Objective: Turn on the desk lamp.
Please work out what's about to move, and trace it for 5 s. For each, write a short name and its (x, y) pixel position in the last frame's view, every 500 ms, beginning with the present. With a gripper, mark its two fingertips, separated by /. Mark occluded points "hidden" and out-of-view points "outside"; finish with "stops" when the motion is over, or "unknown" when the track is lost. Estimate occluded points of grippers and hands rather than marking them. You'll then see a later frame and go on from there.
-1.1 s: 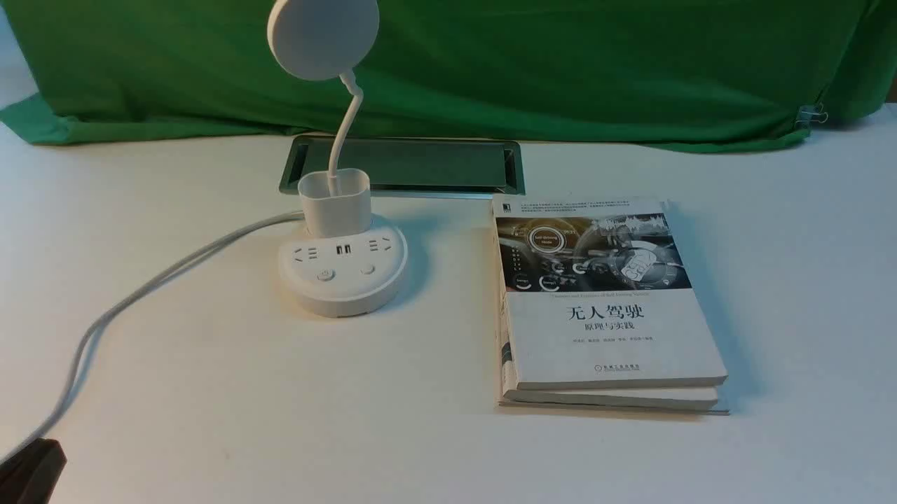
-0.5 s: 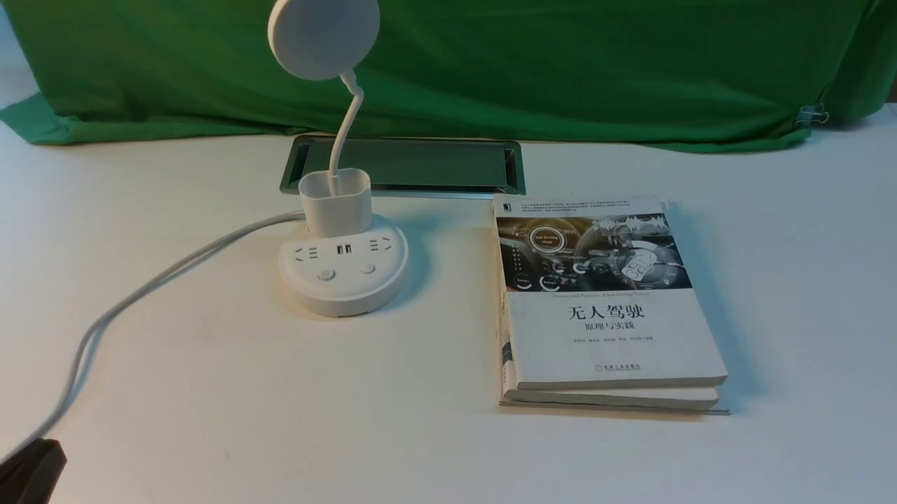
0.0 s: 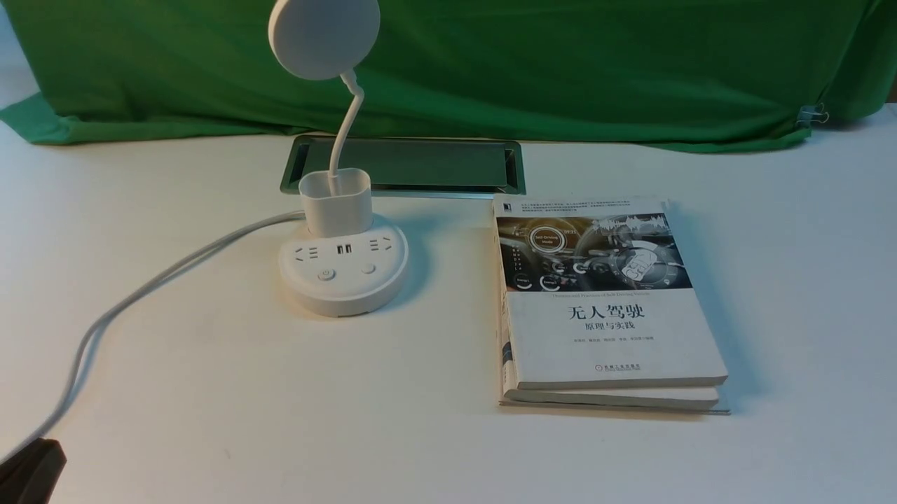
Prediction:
robot's left gripper: (52, 440)/(53, 440) outside outside outside (337, 343)/(337, 343) (398, 234)/(398, 234) (383, 241)/(383, 241) (385, 256)/(385, 256) (409, 255)/(409, 255) (481, 364)/(481, 364) (299, 195)/(299, 195)

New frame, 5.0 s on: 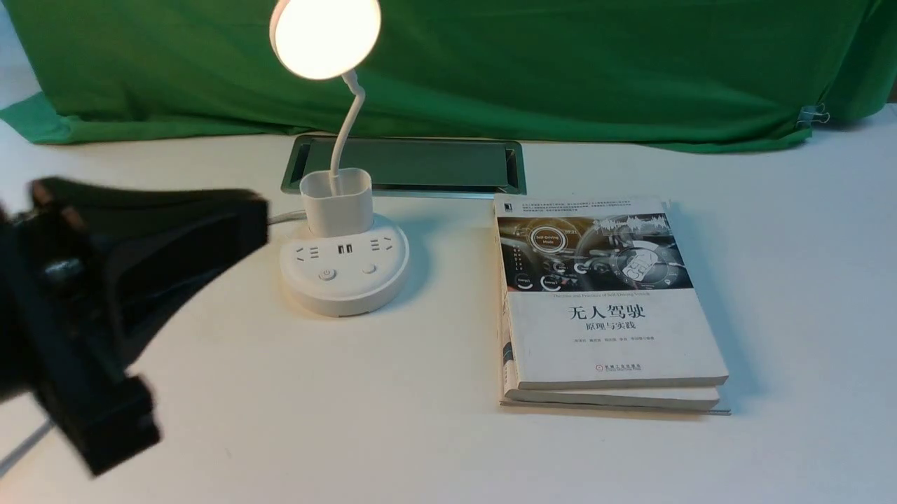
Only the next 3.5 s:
robot's left gripper: (275, 198)/(275, 198) (195, 375)/(195, 375) (172, 363)/(172, 363) outside (58, 447)/(58, 447) stops

